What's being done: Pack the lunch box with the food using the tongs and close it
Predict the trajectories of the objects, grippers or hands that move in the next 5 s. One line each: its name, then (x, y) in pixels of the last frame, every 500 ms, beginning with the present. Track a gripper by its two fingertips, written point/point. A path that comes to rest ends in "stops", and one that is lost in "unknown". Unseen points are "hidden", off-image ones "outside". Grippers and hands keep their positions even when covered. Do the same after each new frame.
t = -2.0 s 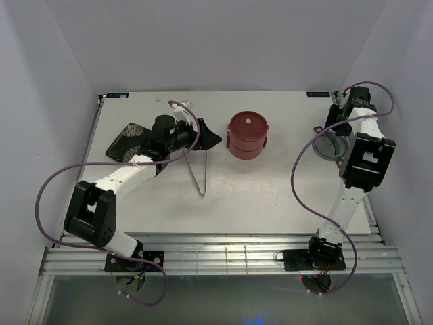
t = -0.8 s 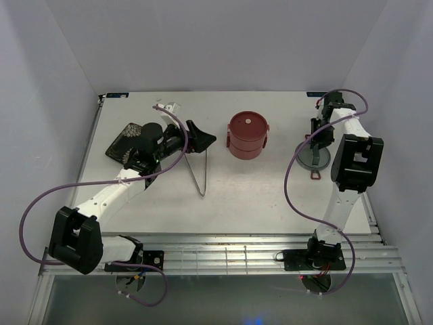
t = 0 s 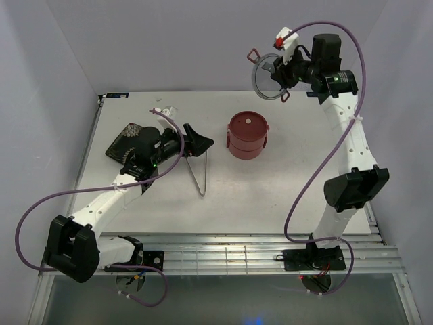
gray transparent lid with red clasps: (269, 77) (249, 111) (244, 128) (250, 127) (261, 119) (261, 124) (257, 125) (256, 124) (255, 126) stops
robot's left gripper: (199, 140)/(213, 141) (195, 137)/(210, 137) (195, 141)/(210, 141) (190, 139)/(206, 139) (190, 139)/(206, 139) (190, 139)/(205, 138) (191, 141)/(207, 140) (193, 141)/(209, 140) (195, 133)/(210, 131) (195, 129)/(211, 128) (206, 118)/(220, 119)
robot's right gripper: (271, 76)/(275, 71) (249, 110)/(250, 104) (239, 124)/(239, 119) (244, 123)/(245, 118) (255, 115)/(256, 110) (255, 120)/(256, 114) (251, 121)/(252, 116) (251, 120)/(251, 115) (250, 121)/(250, 116) (250, 128)/(251, 118) (249, 132)/(251, 120)

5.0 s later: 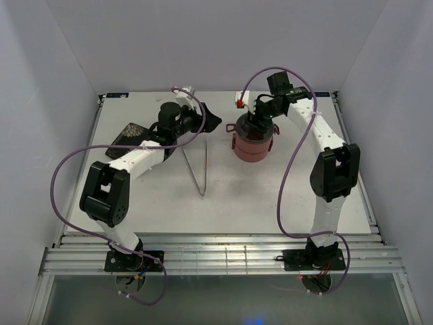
gray transparent lid with red clasps: (254, 127) (255, 128) (255, 136) stops
red stacked lunch box: (252, 139) (253, 139) (253, 148) stops
robot's left gripper: (207, 119)/(221, 120) (211, 120)/(224, 123) (216, 127)/(226, 129) (222, 126)/(227, 127) (226, 125)/(229, 126) (234, 133)/(235, 133) (234, 134)/(235, 134) (224, 127)/(226, 128) (248, 114)/(249, 114) (252, 124)/(253, 125) (248, 126)/(251, 129)
robot's right gripper: (249, 132)/(251, 120) (249, 132)/(250, 120) (249, 142)/(251, 129) (249, 129)/(256, 115) (277, 122)/(280, 122) (283, 145)/(283, 145) (277, 150)/(277, 150) (287, 150)/(287, 150) (290, 148)/(290, 148) stops

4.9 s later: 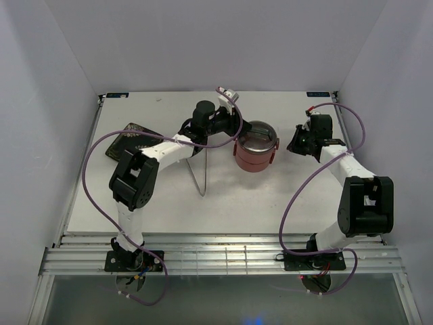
gray transparent lid with red clasps: (257, 137) (257, 137) (257, 137) (257, 137) (260, 136) (262, 135) (260, 134) (259, 133) (258, 133) (256, 132) (252, 130)
robot's left gripper: (249, 124)/(252, 126) (246, 123)/(256, 134) (251, 127)/(256, 140) (250, 128)/(255, 139) (252, 128)/(256, 135) (254, 130)/(257, 135) (254, 130)/(257, 135) (252, 129)/(255, 134) (243, 124)/(254, 135) (215, 118)/(230, 124) (212, 127)/(212, 127)
robot's right gripper: (288, 147)/(289, 148) (288, 148)/(293, 149) (286, 150)/(291, 151) (285, 152)/(290, 153) (285, 152)/(288, 153) (293, 145)/(294, 146) (279, 137)/(279, 137) (287, 139)/(287, 139) (276, 124)/(288, 121) (263, 134)/(275, 128) (259, 127)/(267, 122)

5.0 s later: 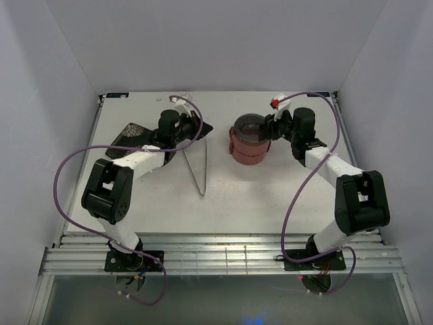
gray transparent lid with red clasps: (252, 129) (246, 125) (239, 121) (234, 119) (232, 119) (229, 119) (230, 122) (232, 124) (234, 123) stops
red stacked lunch box: (250, 141) (242, 136) (236, 135) stops
robot's left gripper: (212, 127)/(212, 127) (207, 130)/(207, 130) (203, 127)/(203, 127) (193, 123)/(193, 123) (194, 119)/(194, 119) stops
robot's right gripper: (260, 126)/(266, 122) (258, 122)/(258, 121) (252, 118)/(252, 118) (247, 119)/(249, 118) (240, 122)/(247, 120) (243, 117)/(244, 117) (245, 122)/(246, 121) (247, 123)/(247, 123) (248, 123)/(248, 123) (251, 120)/(251, 120) (251, 120)/(251, 120)

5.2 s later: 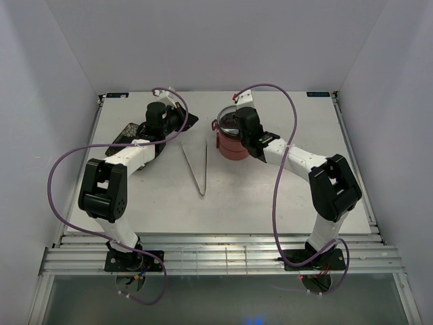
robot's left gripper: (197, 118)/(197, 118) (197, 118)/(197, 118) (198, 119)/(198, 119) (198, 119)/(198, 119) (198, 120)/(198, 120) (197, 118)/(197, 118) (197, 120)/(197, 120) (197, 120)/(197, 120) (204, 117)/(204, 117) (206, 115)/(206, 115) (221, 119)/(221, 119)
robot's right gripper: (249, 120)/(251, 120) (250, 120)/(250, 120) (252, 122)/(252, 122) (248, 122)/(248, 122) (249, 122)/(249, 122) (251, 123)/(251, 123) (251, 123)/(251, 123) (250, 123)/(254, 122) (255, 123)/(259, 123) (254, 123)/(260, 122) (267, 116)/(273, 115)

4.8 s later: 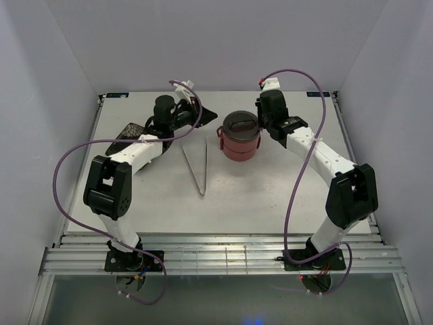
robot's left gripper: (217, 115)/(217, 115) (223, 121)/(223, 121) (222, 125)/(222, 125) (222, 126)/(222, 126) (221, 126)/(221, 126) (216, 126)/(216, 126) (216, 126)/(217, 126) (220, 123)/(221, 123) (226, 120)/(226, 120) (230, 122)/(231, 122) (232, 119)/(233, 120)
robot's right gripper: (263, 117)/(269, 116) (264, 117)/(269, 116) (260, 121)/(265, 120) (263, 121)/(265, 121) (265, 125)/(274, 125) (259, 121)/(271, 114) (251, 125)/(260, 116) (247, 126)/(253, 118) stops

